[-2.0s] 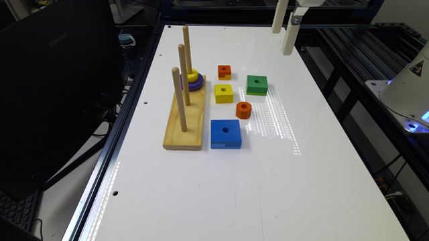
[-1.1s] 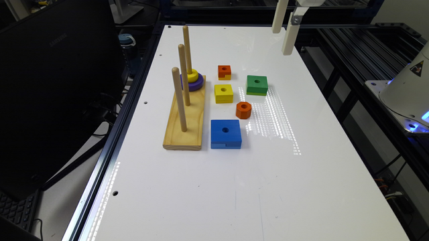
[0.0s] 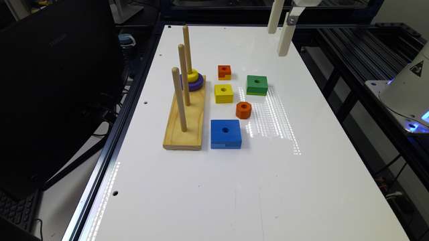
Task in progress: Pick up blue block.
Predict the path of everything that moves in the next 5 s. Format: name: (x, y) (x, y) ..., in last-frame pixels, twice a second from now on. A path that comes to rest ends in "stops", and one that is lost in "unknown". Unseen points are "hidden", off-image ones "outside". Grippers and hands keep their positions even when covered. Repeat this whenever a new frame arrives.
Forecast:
gripper: (275, 39) (258, 46) (239, 54) (240, 60) (242, 64) (245, 67) (243, 82) (243, 83) (237, 91) (236, 99) (231, 107)

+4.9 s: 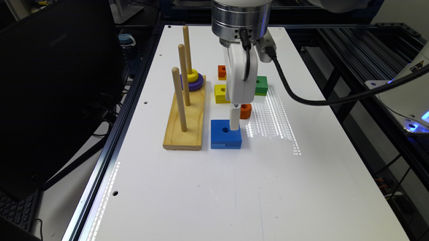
gripper: (232, 107) (229, 107) (229, 112) (229, 114) (228, 119) (228, 117) (228, 122) (223, 131) (222, 130) (220, 134) (220, 135)

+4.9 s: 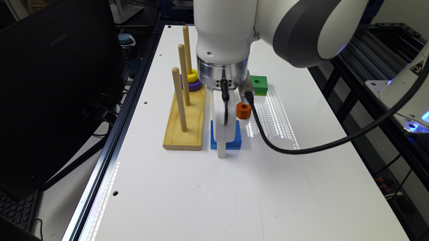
blue square block: (226, 135) (226, 136) (227, 136) (227, 136) (227, 136) (225, 134) (226, 129) (226, 119) (227, 116) (230, 101) (233, 87)
gripper: (220, 135) (220, 135) (220, 135) (220, 135) (220, 135) (219, 134) (219, 126) (219, 118) (220, 115) (221, 106) (225, 87)

